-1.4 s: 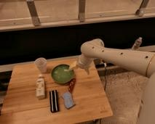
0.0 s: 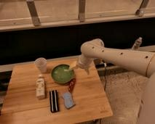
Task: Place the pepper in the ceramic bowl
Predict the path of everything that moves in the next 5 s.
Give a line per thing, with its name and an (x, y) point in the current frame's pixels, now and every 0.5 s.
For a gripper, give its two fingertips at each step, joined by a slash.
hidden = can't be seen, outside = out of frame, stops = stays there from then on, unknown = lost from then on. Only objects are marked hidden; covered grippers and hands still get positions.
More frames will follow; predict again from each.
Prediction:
robot's right gripper: (70, 70)/(86, 73) (70, 70)/(86, 73) (67, 71)/(83, 72) (55, 75)/(71, 74) (59, 75)/(75, 75) (74, 80)/(90, 81) (74, 80)/(90, 80) (72, 84)/(87, 83) (73, 86)/(88, 85) (73, 86)/(89, 86) (71, 86)/(87, 87)

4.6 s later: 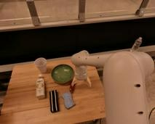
red chili pepper: (73, 86) (73, 86) (73, 86) (74, 86) (75, 85) (73, 81) (70, 76) (68, 72) (66, 73) stops
robot's right gripper: (73, 86)/(89, 86) (71, 86)/(86, 87) (69, 88)/(82, 88) (73, 89)/(78, 89) (75, 88)/(76, 88) (76, 82)/(77, 82) (75, 74)/(76, 74) (66, 75)/(67, 75) (63, 76)/(67, 76) (58, 76)/(71, 75) (57, 76)/(73, 75)

